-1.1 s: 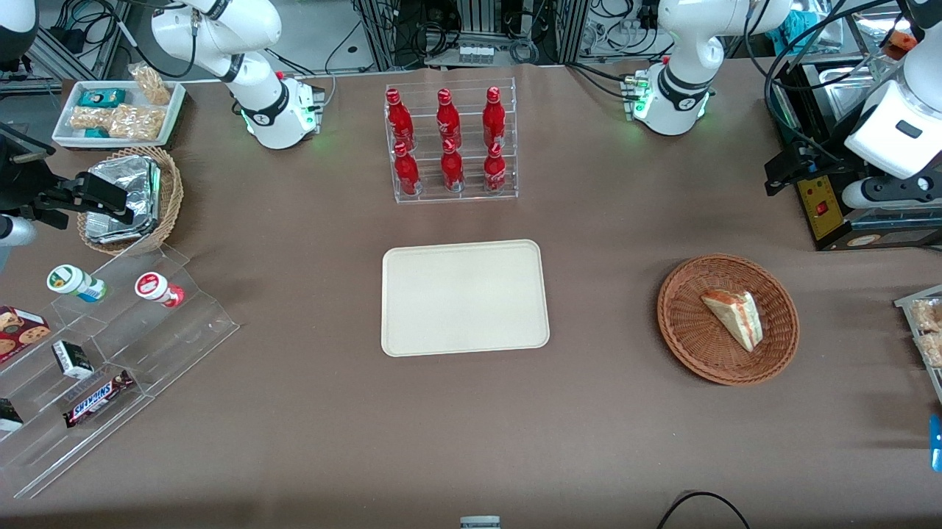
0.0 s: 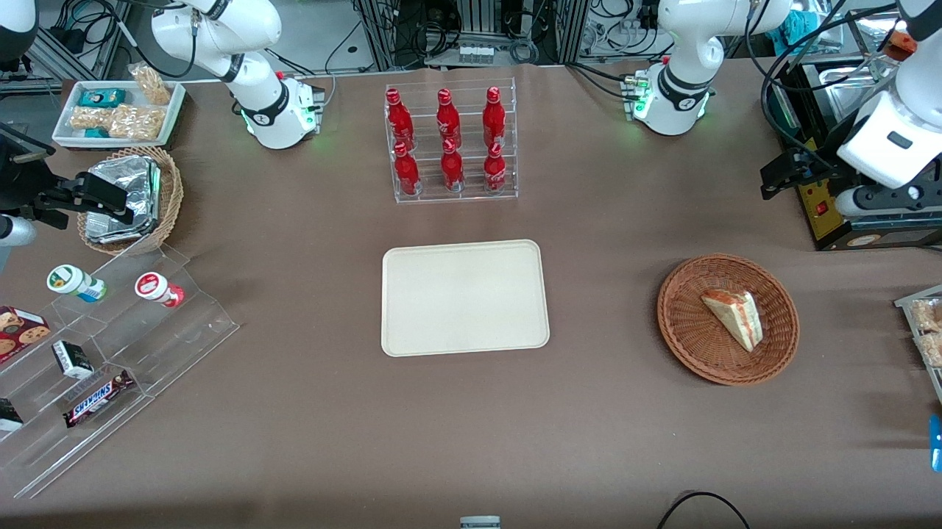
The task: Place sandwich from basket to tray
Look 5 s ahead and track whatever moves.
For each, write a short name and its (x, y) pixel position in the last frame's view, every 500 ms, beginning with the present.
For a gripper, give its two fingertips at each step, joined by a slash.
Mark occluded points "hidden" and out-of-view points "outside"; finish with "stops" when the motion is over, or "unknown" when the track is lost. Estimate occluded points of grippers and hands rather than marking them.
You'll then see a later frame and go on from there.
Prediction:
triangular sandwich: (736, 317) (736, 317) (736, 317) (736, 317) (733, 313) (729, 308) (701, 301) (593, 297) (485, 293) (468, 294) (468, 294)
gripper: (767, 194)/(828, 189) (742, 232)/(796, 227) (723, 279)/(767, 272) (730, 306)/(761, 280) (723, 322)/(748, 298) (731, 307)/(742, 297) (701, 288)/(708, 285) (574, 282)/(581, 282) (476, 275)/(482, 275) (466, 282)/(472, 281) (446, 283)/(478, 276)

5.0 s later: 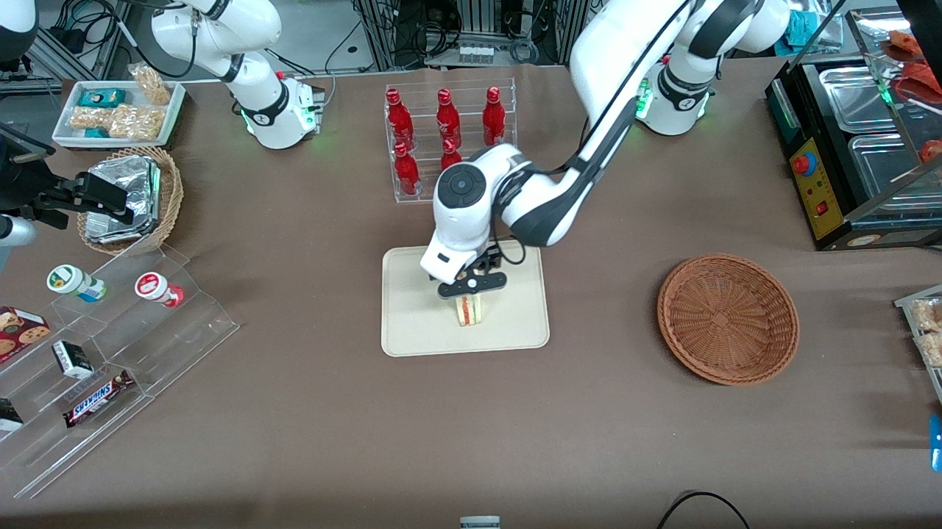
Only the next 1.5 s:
gripper: (448, 281)/(483, 274) (520, 277)/(564, 267) (637, 255)/(688, 252) (740, 207)/(798, 211)

